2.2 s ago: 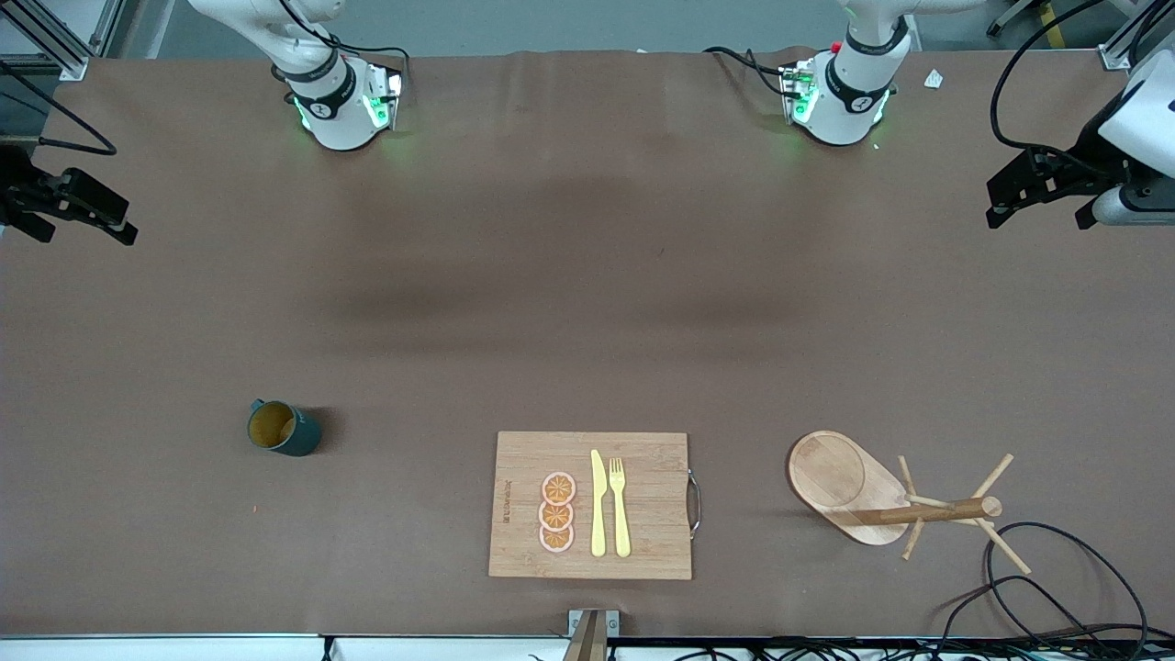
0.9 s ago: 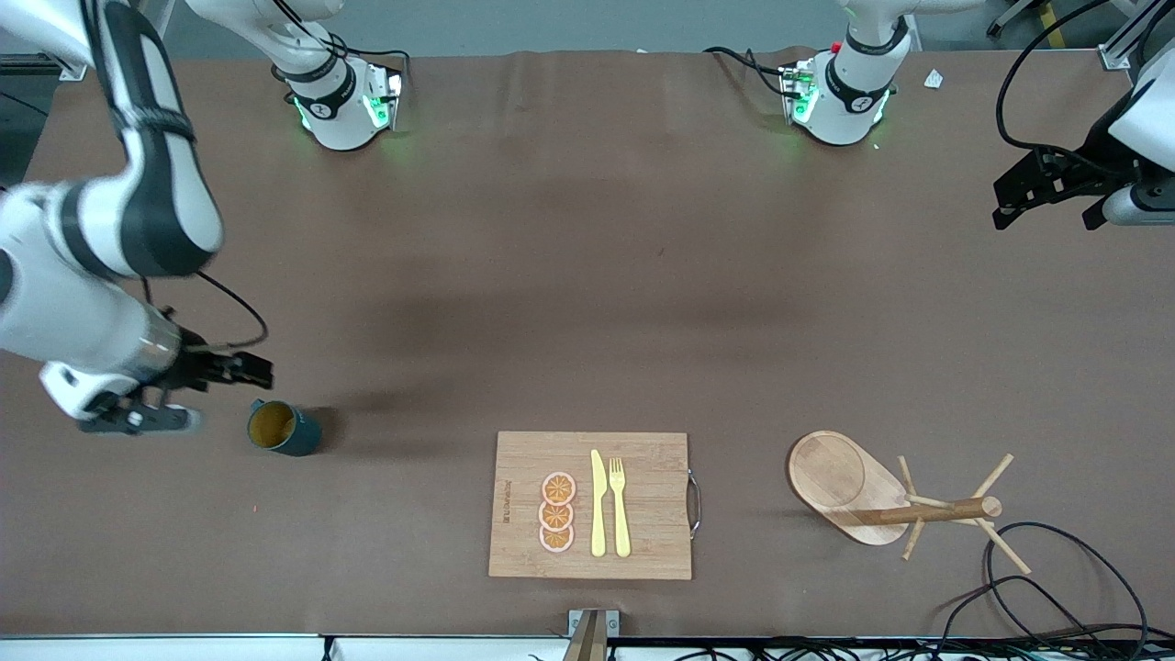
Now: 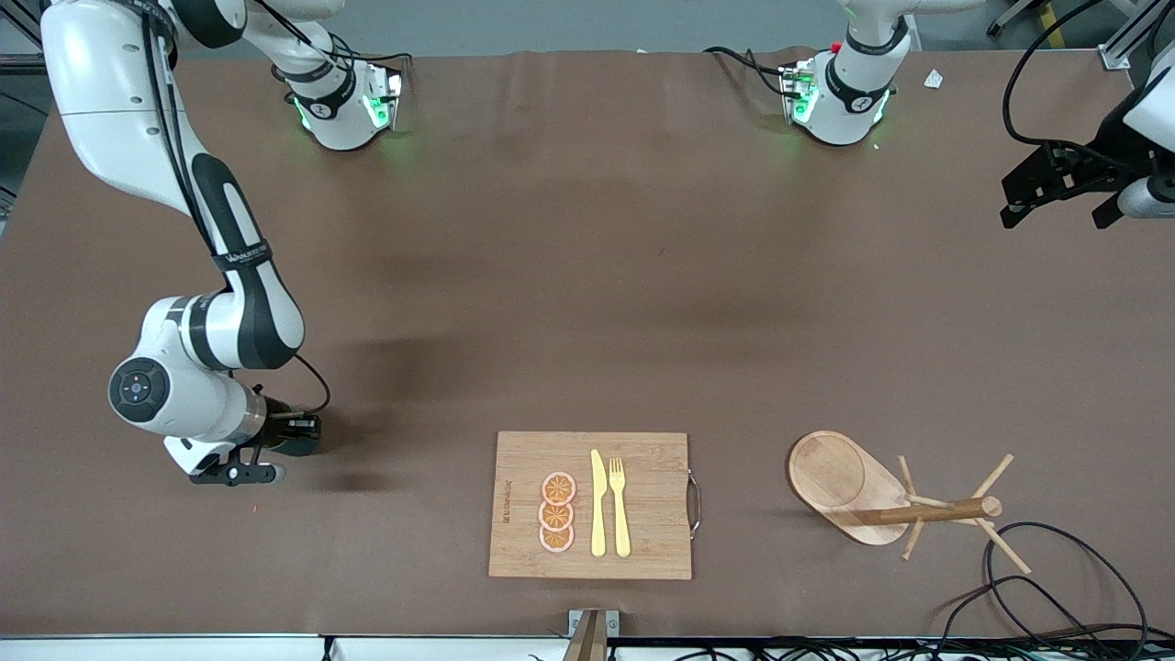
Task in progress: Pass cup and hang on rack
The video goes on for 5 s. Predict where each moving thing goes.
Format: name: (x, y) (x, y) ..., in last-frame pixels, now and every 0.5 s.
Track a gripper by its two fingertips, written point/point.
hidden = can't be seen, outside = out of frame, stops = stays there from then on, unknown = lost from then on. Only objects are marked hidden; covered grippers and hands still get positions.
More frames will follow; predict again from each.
dark teal cup: (283, 428) (306, 443) (463, 407) (608, 348) (650, 334) (659, 337) stops
robot's left gripper: (1007, 223)/(1092, 223) (1011, 226)/(1096, 226) (1012, 230)/(1096, 230) (1010, 231)/(1095, 231) (1002, 235)/(1086, 236) (979, 261)/(1057, 260) (922, 284)/(995, 280) (794, 283)/(865, 269) (661, 273)/(719, 250) (619, 256)/(667, 232) (614, 284)/(658, 260)
robot's right gripper: (289, 434)/(316, 433) (309, 446)/(311, 446) (467, 407)/(470, 407) (629, 346)/(631, 346) (666, 332)/(673, 333) (636, 341)/(679, 351) (456, 448)/(509, 463) (255, 472)/(311, 484) (153, 409)/(212, 415) (39, 278)/(112, 283) (15, 244)/(93, 249)

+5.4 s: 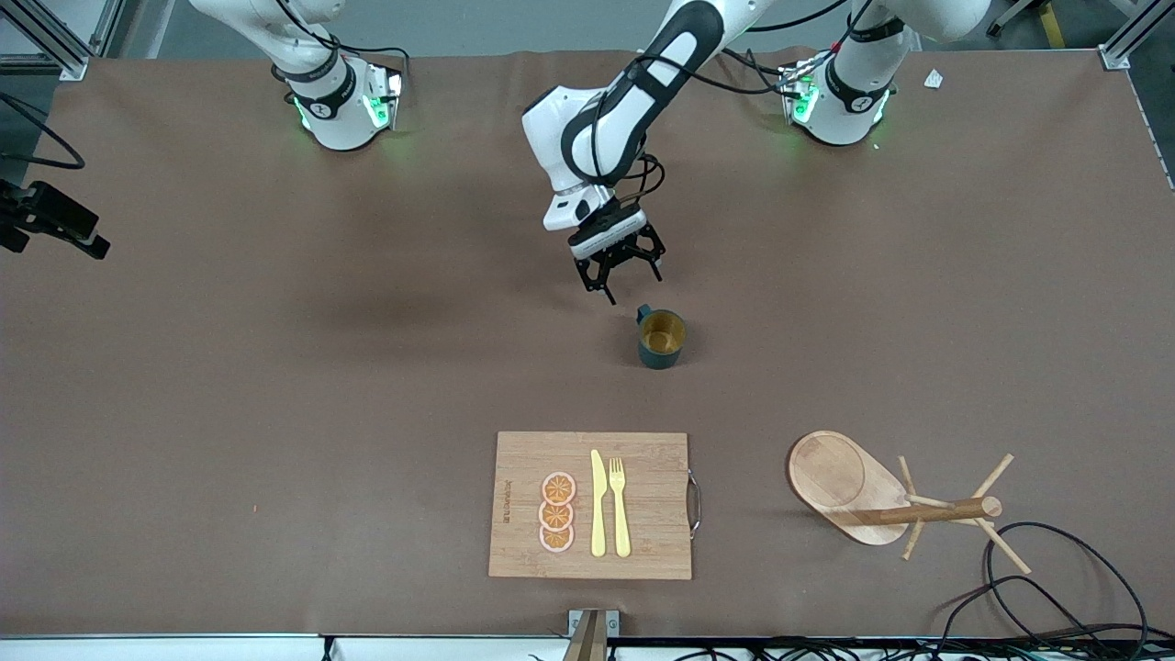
dark teal cup: (661, 338) (661, 338) (661, 338) (661, 338) (658, 342) (654, 348) (650, 354) (662, 379) (749, 406) (802, 413) (824, 415)
robot's left gripper: (616, 300)/(657, 279) (621, 307)/(657, 288) (623, 310)/(654, 292) (631, 315)/(656, 300) (637, 320)/(656, 308) (637, 326)/(651, 317) (634, 334)/(643, 328) (629, 362)/(638, 355) (722, 381)/(733, 373) (795, 399)/(804, 389) (820, 401)/(825, 389)

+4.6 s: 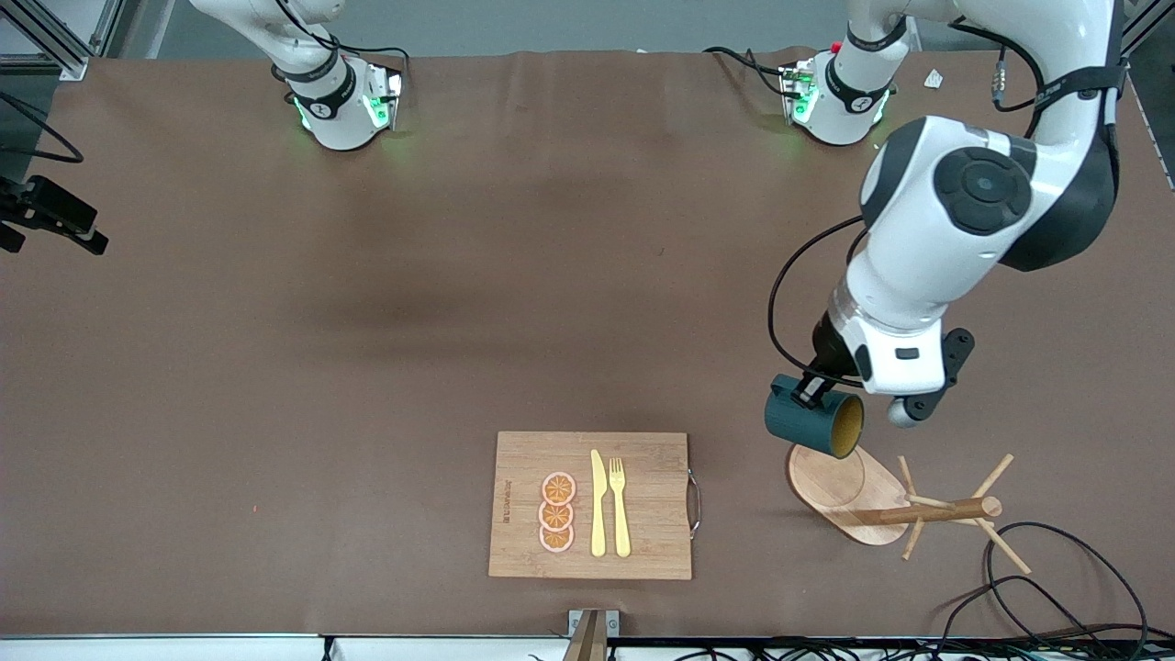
dark teal cup: (813, 415) (826, 414) (839, 413) (871, 444) (875, 464) (878, 485) (893, 495) (899, 498) (901, 500) (907, 504) (914, 506)
robot's left gripper: (798, 400)/(807, 390) (829, 397)/(833, 385) (846, 400)/(847, 387) (887, 437)/(885, 423) (895, 459)/(891, 444) (893, 481)/(888, 465) (922, 489)/(916, 475) (926, 491)/(921, 477) (918, 493)/(913, 479) (931, 498)/(926, 484) (942, 501)/(937, 487)

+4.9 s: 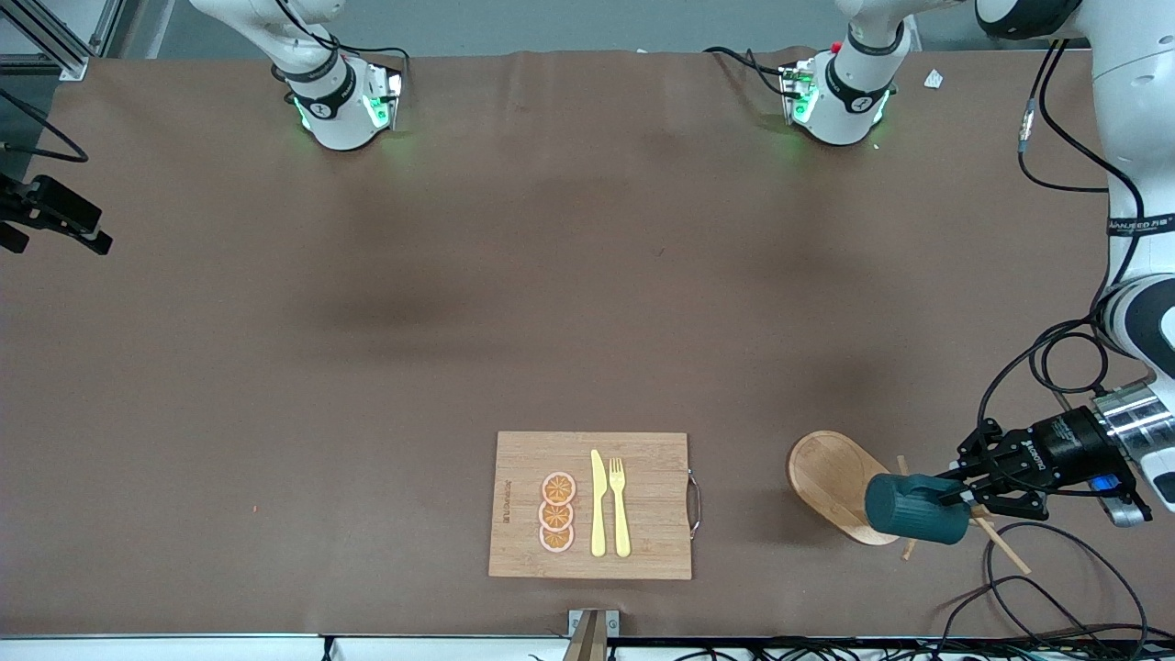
robot's left gripper: (942, 500)/(936, 487) (941, 505)/(931, 481) (953, 518)/(933, 465) (929, 471)/(949, 430) (936, 434)/(989, 416) (985, 365)/(1053, 349) (1016, 304)/(1097, 296) (1010, 219)/(1090, 210) (996, 209)/(1075, 202) (992, 213)/(1070, 205) (985, 207)/(1063, 201)

